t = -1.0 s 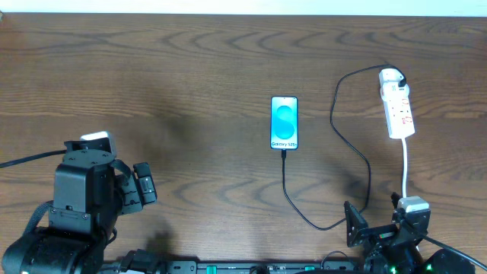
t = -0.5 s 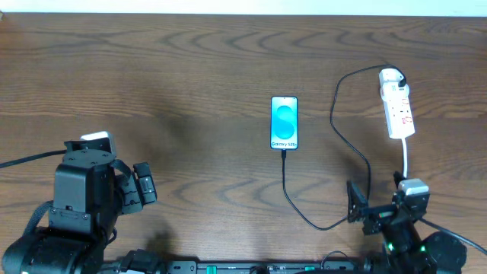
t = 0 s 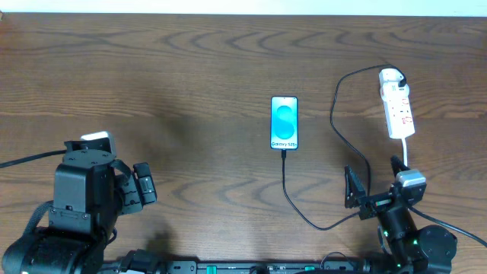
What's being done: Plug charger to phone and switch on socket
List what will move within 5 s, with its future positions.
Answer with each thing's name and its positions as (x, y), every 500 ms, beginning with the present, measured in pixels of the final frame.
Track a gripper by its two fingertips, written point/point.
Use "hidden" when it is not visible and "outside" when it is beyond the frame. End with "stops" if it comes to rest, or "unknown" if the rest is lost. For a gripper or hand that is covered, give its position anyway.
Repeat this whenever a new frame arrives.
robot's left gripper: (94, 176)/(144, 167) (93, 176)/(144, 167) (94, 176)/(144, 167) (93, 176)/(144, 167) (93, 176)/(144, 167) (94, 176)/(144, 167) (94, 176)/(144, 167) (90, 178)/(141, 168) (85, 201)/(131, 185) (115, 176)/(153, 166) (121, 162)/(158, 154)
robot's right gripper: (348, 169)/(390, 159) (351, 158)/(395, 148) (357, 152)/(403, 144) (362, 151)/(405, 149) (366, 154)/(408, 158) stops

